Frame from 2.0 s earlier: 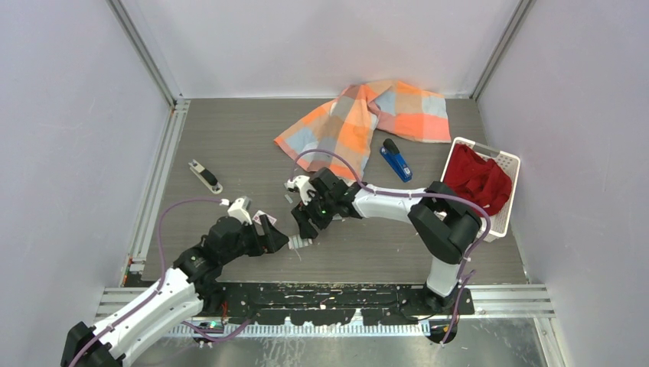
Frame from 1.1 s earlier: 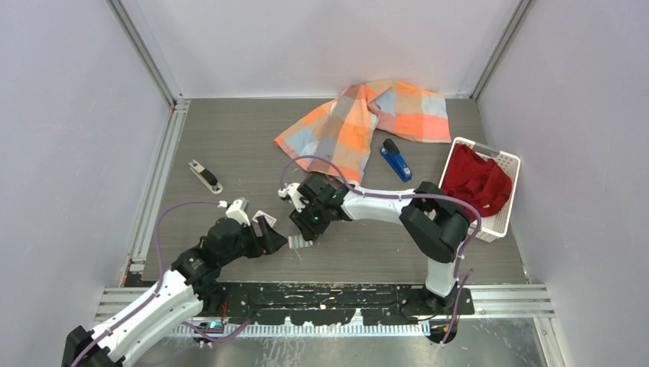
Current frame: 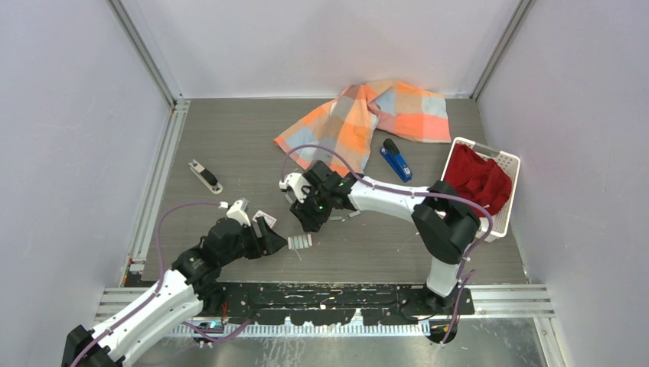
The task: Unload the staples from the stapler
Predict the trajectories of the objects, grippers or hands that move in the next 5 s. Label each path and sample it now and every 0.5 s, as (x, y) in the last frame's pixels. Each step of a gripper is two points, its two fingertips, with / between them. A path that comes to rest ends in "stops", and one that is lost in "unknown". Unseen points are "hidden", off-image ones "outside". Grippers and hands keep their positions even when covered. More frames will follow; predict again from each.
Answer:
robot's left gripper: (270, 245)/(286, 241) (274, 249)/(283, 246) (274, 248)/(284, 246) (275, 245)/(284, 243) (275, 249)/(277, 248) (286, 246)/(288, 245) (290, 247)/(291, 247) (289, 243)/(291, 243) (279, 243)/(283, 242) stops

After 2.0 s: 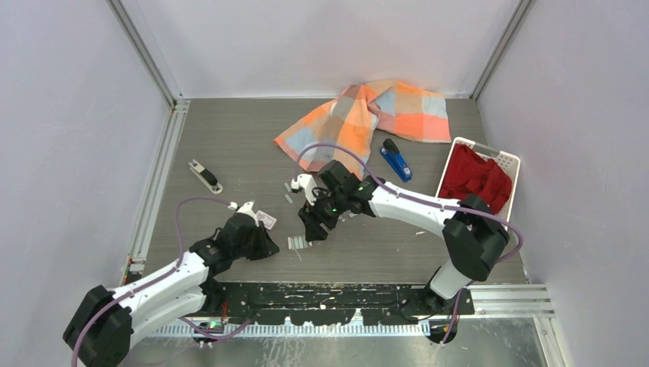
robot's left gripper: (275, 249)/(278, 248) (286, 246)/(288, 245) (290, 247)/(291, 247) (289, 243)/(291, 243) (279, 243)/(283, 242) stops

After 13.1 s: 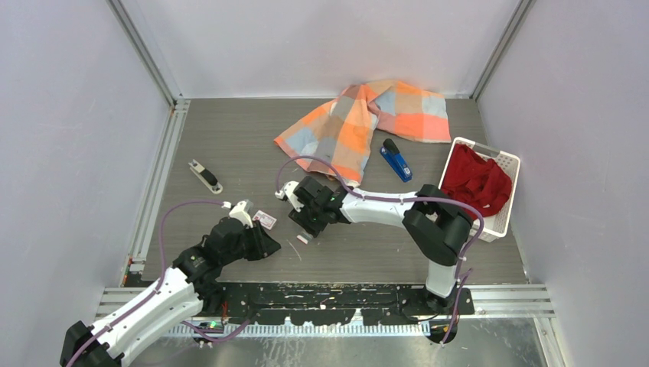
robot's left gripper: (275, 246)/(279, 245) (275, 246)/(279, 245) (275, 246)/(279, 245) (275, 246)/(279, 246) (275, 246)/(279, 246) (275, 246)/(279, 246) (277, 247)/(279, 246) (283, 251)/(284, 250) (294, 243)/(295, 243) stops

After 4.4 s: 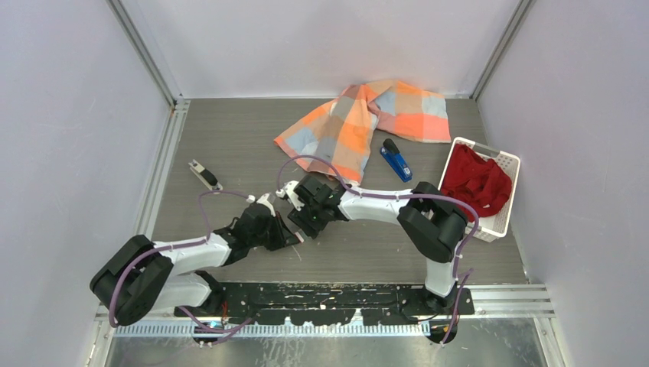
robot's left gripper: (297, 240)/(298, 240) (297, 240)/(298, 239) (296, 240)/(297, 240) (293, 239)/(294, 239) (285, 239)/(286, 238) (282, 242)/(283, 241) (278, 239)/(283, 238) (285, 241)/(288, 241) (283, 249)/(285, 248) stops
robot's right gripper: (308, 234)/(316, 221) (308, 231)/(317, 220) (310, 230)/(316, 221) (308, 232)/(316, 222) (308, 232)/(315, 222) (306, 225)/(313, 215) (319, 208)/(325, 199) (318, 214)/(324, 204) (321, 219)/(322, 218) (318, 225)/(319, 224) (316, 227)/(318, 225)

